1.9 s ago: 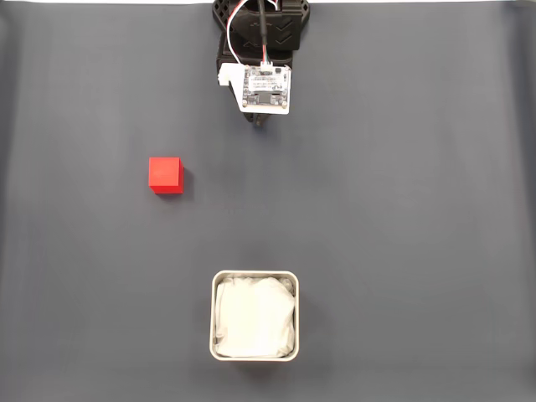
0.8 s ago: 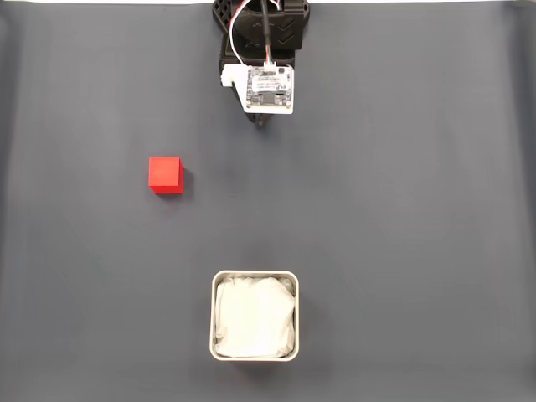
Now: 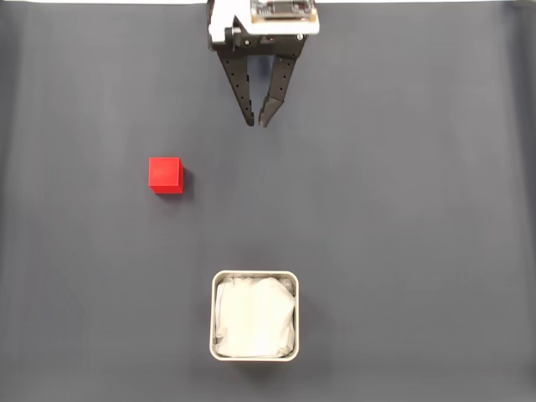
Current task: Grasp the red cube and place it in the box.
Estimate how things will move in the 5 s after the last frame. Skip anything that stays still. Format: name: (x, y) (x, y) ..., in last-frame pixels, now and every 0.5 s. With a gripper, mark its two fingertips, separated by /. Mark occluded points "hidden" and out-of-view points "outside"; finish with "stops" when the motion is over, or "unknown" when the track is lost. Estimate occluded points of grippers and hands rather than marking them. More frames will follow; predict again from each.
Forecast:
black robot gripper: (251, 125)/(262, 126) (218, 117)/(229, 121) (195, 122)/(217, 132) (172, 126)/(206, 144) (155, 137)/(204, 161) (149, 150)/(209, 176) (143, 158)/(210, 184) (136, 164)/(208, 191) (139, 165)/(212, 191) (143, 166)/(217, 191) (144, 167)/(219, 192)

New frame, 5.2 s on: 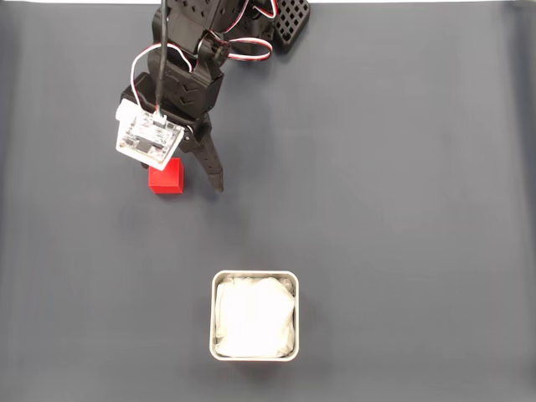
red cube: (166, 175) (167, 175) (170, 177) (173, 180) (174, 181) (172, 183) (172, 193) (189, 211) (207, 232) (232, 267) (256, 302)
black robot gripper: (145, 168)/(220, 193) (148, 169)/(223, 193) (152, 170)/(223, 195) (155, 171)/(223, 197) (157, 172)/(204, 195) (156, 173)/(189, 195) (155, 184)/(190, 203) (170, 206)/(210, 220) (187, 230)/(230, 241) (209, 266)/(255, 275) (232, 303)/(280, 309)

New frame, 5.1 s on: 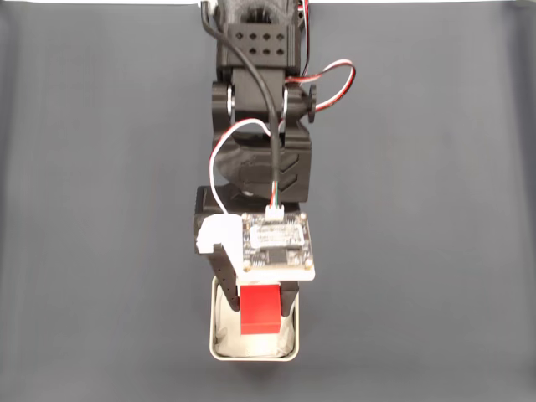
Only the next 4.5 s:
red cube: (260, 309) (260, 311) (260, 314) (255, 315) (250, 315) stops
black robot gripper: (236, 310)/(285, 316) (236, 312)/(289, 318) (236, 314)/(293, 320) (236, 315)/(327, 309) (236, 315)/(360, 297) (235, 315)/(359, 297) (240, 287)/(315, 277) (250, 223)/(263, 224) (254, 160)/(264, 162) (254, 131)/(262, 134)

